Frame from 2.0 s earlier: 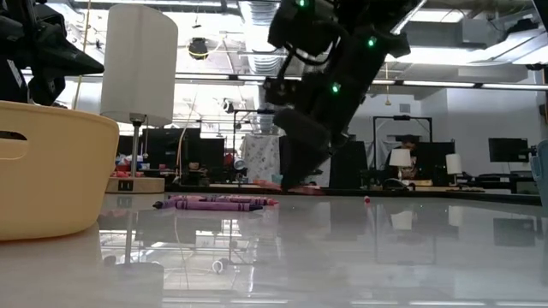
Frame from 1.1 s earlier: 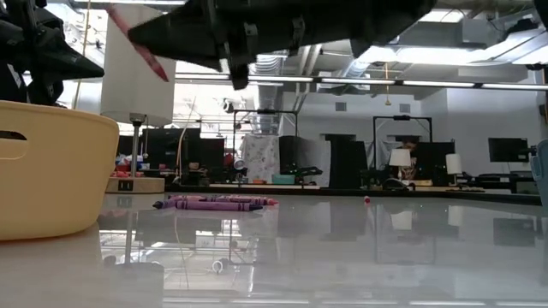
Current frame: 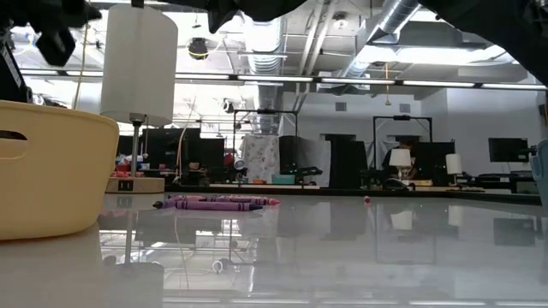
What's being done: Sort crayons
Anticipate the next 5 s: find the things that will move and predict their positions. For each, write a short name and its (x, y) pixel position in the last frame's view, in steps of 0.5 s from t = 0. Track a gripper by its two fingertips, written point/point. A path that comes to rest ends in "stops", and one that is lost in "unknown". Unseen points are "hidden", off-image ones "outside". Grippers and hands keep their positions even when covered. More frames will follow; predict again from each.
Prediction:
robot's left gripper: (106, 17)/(106, 17) outside outside outside outside (73, 3)/(73, 3) (72, 4)/(72, 4) (72, 8)/(72, 8) (73, 24)/(73, 24) (76, 47)/(76, 47) (76, 47)/(76, 47)
robot's right gripper: outside outside outside outside outside outside outside outside (109, 85)/(114, 88) (190, 157)/(192, 156) (176, 156)/(178, 153)

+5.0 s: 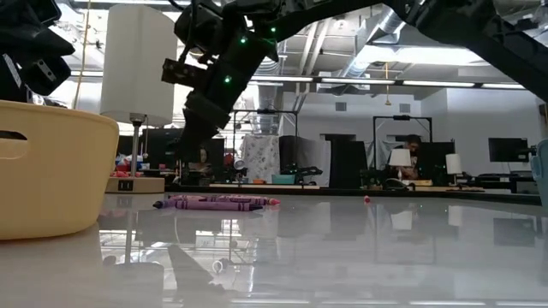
purple crayon: (193, 198) (193, 198) (193, 198) (195, 198) (205, 167) (214, 136) (269, 63) hidden hidden hidden hidden
robot's left gripper: (76, 47)/(76, 47) (78, 48)/(78, 48) (78, 48)/(78, 48) (79, 48)/(79, 48) (79, 48)/(79, 48) (80, 48)/(80, 48) (82, 49)/(82, 49) (84, 49)/(84, 49) (89, 49)/(89, 49) stops
robot's right gripper: (176, 156)/(178, 153) (175, 191)/(180, 183) (194, 199)/(197, 195) (204, 203)/(204, 202) (195, 191)/(196, 191) (211, 137)/(211, 137) (247, 54)/(247, 54) outside outside outside outside

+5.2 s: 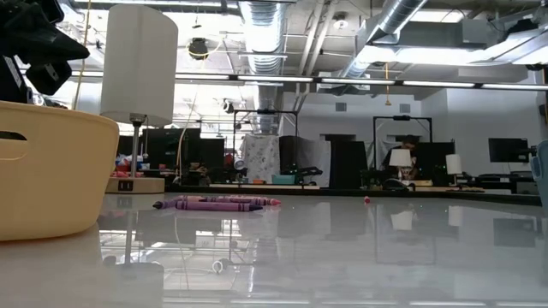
purple crayon: (218, 206) (218, 206) (218, 206) (218, 206) (218, 206) (218, 206) (218, 207) (218, 208) (217, 209) (217, 200) (216, 185)
robot's left gripper: (91, 49)/(91, 49) (85, 49)/(85, 49) (83, 49)/(83, 49) (83, 50)/(83, 50) (75, 50)/(75, 50) (65, 49)/(65, 49) (63, 49)/(63, 49) (62, 49)/(62, 49) stops
robot's right gripper: outside outside outside (286, 7)/(287, 18) (214, 113)/(217, 115) (210, 179)/(219, 175) (207, 199)/(218, 193) (212, 224)/(221, 218) (190, 168)/(201, 167) (190, 208)/(204, 202) (212, 229)/(219, 226)

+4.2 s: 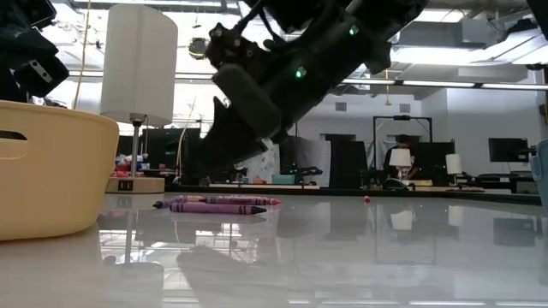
purple crayon: (218, 209) (216, 194) (215, 179) (214, 163) (210, 97) hidden hidden hidden hidden hidden hidden
robot's right gripper: (186, 170)/(199, 168) (194, 220)/(209, 214) (217, 228)/(217, 228) (194, 161)/(195, 161) (163, 63)/(164, 63) (362, 74)/(363, 74) outside outside outside outside outside

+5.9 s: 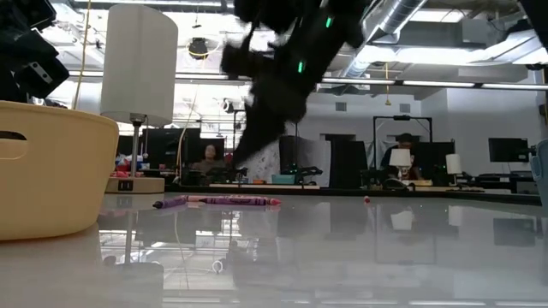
purple crayon: (233, 201) (233, 201) (233, 201) (233, 201) (234, 201) (228, 174) (367, 115) hidden hidden hidden hidden
robot's right gripper: (231, 161)/(234, 158) (232, 204)/(235, 198) (236, 207)/(240, 203) (245, 210)/(247, 208) (243, 207)/(243, 206) (231, 179)/(231, 179) (351, 113)/(351, 113) outside outside outside outside

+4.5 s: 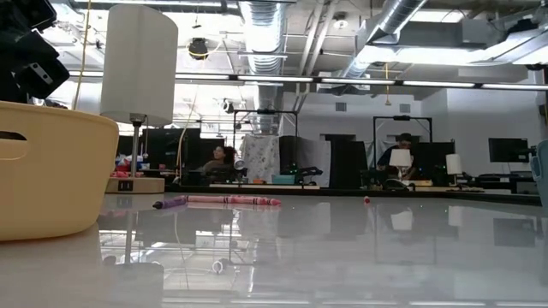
violet crayon: (170, 203) (170, 203) (170, 203) (170, 203) (170, 203) (170, 203) (174, 203) (190, 205) (214, 207) (249, 209) (283, 211)
pink crayon: (207, 198) (207, 198) (207, 198) (207, 198) (207, 198) (207, 199) (206, 200) (204, 201) (213, 202) (239, 204) (266, 205)
robot's left gripper: (59, 53)/(59, 53) (59, 54)/(59, 54) (59, 54)/(59, 54) (59, 54)/(59, 54) (59, 55)/(59, 55) (45, 57)/(45, 57) stops
robot's right gripper: outside outside outside (296, 97)/(299, 97) (202, 127)/(205, 128) (190, 191)/(194, 188) (189, 193)/(196, 187) (192, 202)/(198, 195) (197, 187)/(201, 180) (243, 184)/(232, 178) (264, 195)/(250, 188)

